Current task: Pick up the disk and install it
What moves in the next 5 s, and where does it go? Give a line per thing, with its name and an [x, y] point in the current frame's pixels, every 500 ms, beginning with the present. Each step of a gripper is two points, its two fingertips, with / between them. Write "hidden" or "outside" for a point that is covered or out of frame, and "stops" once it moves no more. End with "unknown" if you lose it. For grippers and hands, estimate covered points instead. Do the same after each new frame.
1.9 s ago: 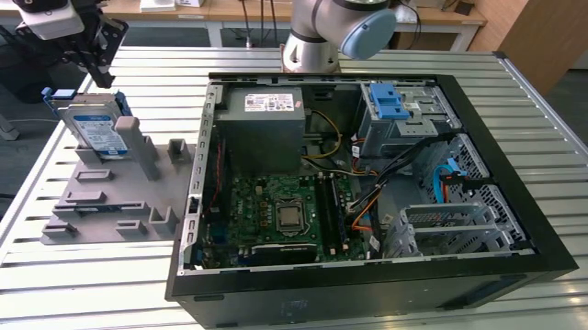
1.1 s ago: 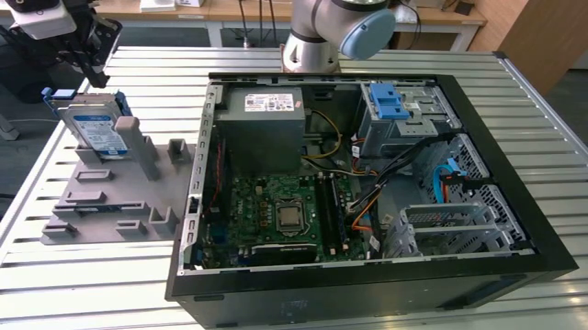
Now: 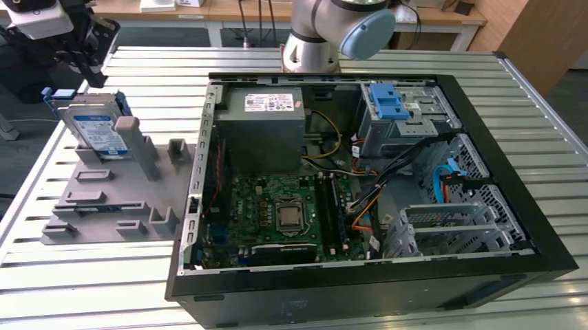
black robot gripper: [95, 86]/[101, 86] [91, 86]/[97, 86] [87, 86]/[93, 86] [82, 86]/[89, 86] [78, 86]/[85, 86] [75, 86]/[81, 86] [71, 86]/[78, 86] [68, 86]/[74, 86] [64, 86]/[71, 86] [59, 86]/[66, 86] [54, 86]/[61, 86]

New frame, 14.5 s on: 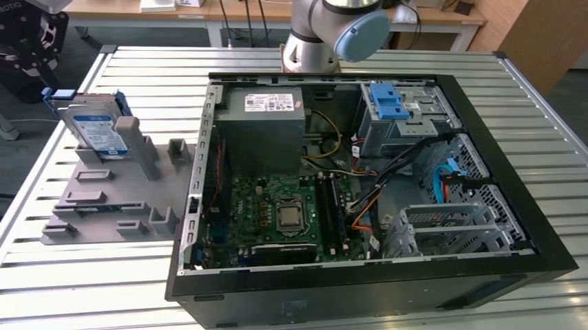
black robot gripper: [51, 89]/[56, 86] [51, 89]/[56, 86] [51, 89]/[56, 86] [51, 89]/[56, 86] [51, 89]/[56, 86] [51, 89]/[56, 86] [50, 91]/[57, 86] [50, 94]/[60, 84] [49, 98]/[64, 83] [49, 102]/[67, 81] [50, 104]/[69, 82]

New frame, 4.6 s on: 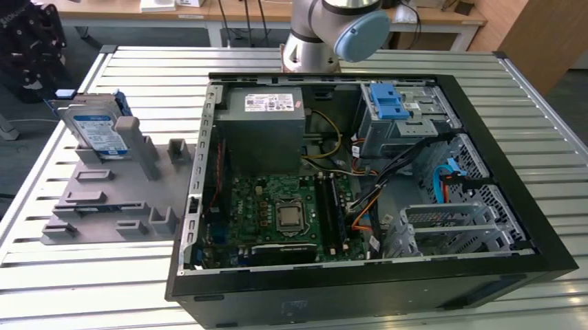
black robot gripper: [49, 103]/[68, 81] [50, 104]/[70, 82] [51, 106]/[71, 84] [52, 107]/[73, 85] [54, 108]/[74, 86] [55, 110]/[74, 88] [57, 111]/[75, 89] [59, 113]/[76, 91] [60, 113]/[77, 92] stops

